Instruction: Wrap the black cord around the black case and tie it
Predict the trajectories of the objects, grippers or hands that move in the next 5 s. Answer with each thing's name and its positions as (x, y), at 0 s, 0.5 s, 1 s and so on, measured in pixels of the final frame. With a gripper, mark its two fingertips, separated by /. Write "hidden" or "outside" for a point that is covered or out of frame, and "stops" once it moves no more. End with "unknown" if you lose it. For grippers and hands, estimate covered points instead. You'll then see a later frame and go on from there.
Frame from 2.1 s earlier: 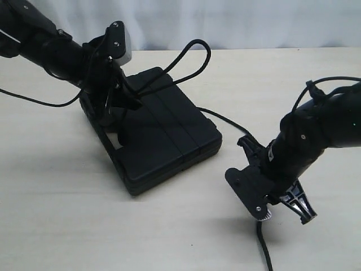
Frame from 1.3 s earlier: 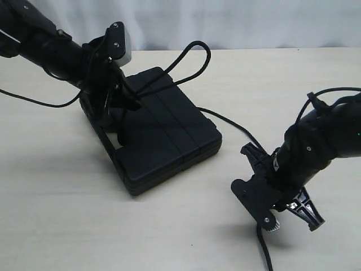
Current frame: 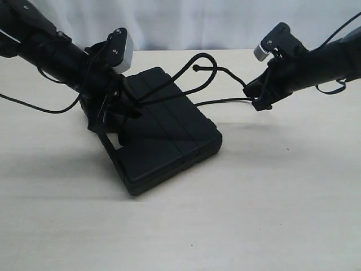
black cord: (183, 91) (182, 94) (177, 90) (172, 87) (171, 86) (171, 86) (171, 86) (172, 85) (175, 82) (184, 90) (188, 96)
robot's left gripper: (142, 110)/(141, 115) (140, 112)/(139, 118) (138, 99)/(142, 114) (131, 33)/(144, 58) (155, 24)/(162, 38) (180, 30)/(184, 52) (179, 37)/(182, 59) (186, 34)/(187, 42) (196, 12)/(197, 13) (207, 1)/(208, 2) (201, 1)/(202, 1)
robot's right gripper: (245, 93)/(246, 92) (225, 94)/(226, 92) (200, 81)/(200, 79) (194, 63)/(195, 62) (194, 62)/(195, 61) (194, 62)/(195, 61) (194, 62)/(195, 61) (194, 62)/(195, 61) (219, 34)/(232, 24) (197, 40)/(211, 21) (209, 56)/(218, 42)

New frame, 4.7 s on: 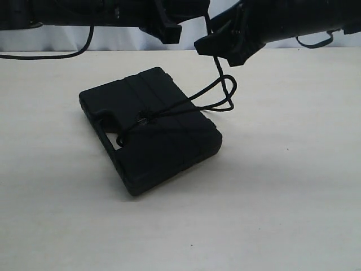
black cord: (188, 96) (187, 96) (188, 96) (188, 96) (190, 94) (193, 92) (195, 89) (208, 104) (218, 117) (220, 117) (223, 117)
robot's left gripper: (207, 1)/(208, 2) (201, 1)/(202, 1) (204, 1)/(205, 2) outside/(206, 2) (77, 106)/(100, 109) (88, 134)/(111, 127) (86, 126)/(97, 122) (92, 115)/(100, 113) (95, 103)/(97, 102) (91, 95)/(92, 95) (91, 99)/(91, 99)
robot's right gripper: (198, 47)/(213, 27) (211, 55)/(212, 53) (206, 59)/(213, 49) (209, 53)/(210, 52) (232, 13)/(234, 12) (229, 16)/(232, 15) outside (359, 38)/(360, 39) (357, 101)/(359, 102) (352, 112)/(359, 115) (347, 50)/outside

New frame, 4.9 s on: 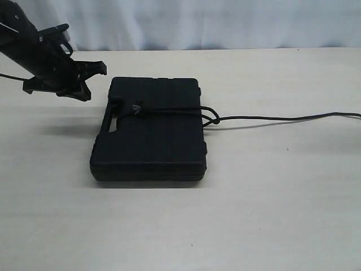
black plastic case: (151, 129) (151, 129) (151, 129) (151, 129) (151, 129) (155, 121) (153, 120) (147, 123) stops
robot's left gripper: (91, 98)/(91, 98) (94, 107)/(94, 107) (98, 106)/(98, 106) (112, 109)/(115, 109) (106, 122)/(124, 121) (112, 108)/(119, 106) (108, 111)/(115, 109) (98, 109)/(114, 106) (86, 72)/(91, 73) (72, 94)/(72, 94) outside
robot's right gripper: outside (236, 120)/(236, 102) (226, 125)/(226, 117) (227, 125)/(227, 123) (227, 127)/(227, 125) (242, 115)/(243, 113) (242, 117)/(243, 115) (235, 115)/(245, 109) (251, 74)/(258, 74) (312, 89)/(316, 89) outside

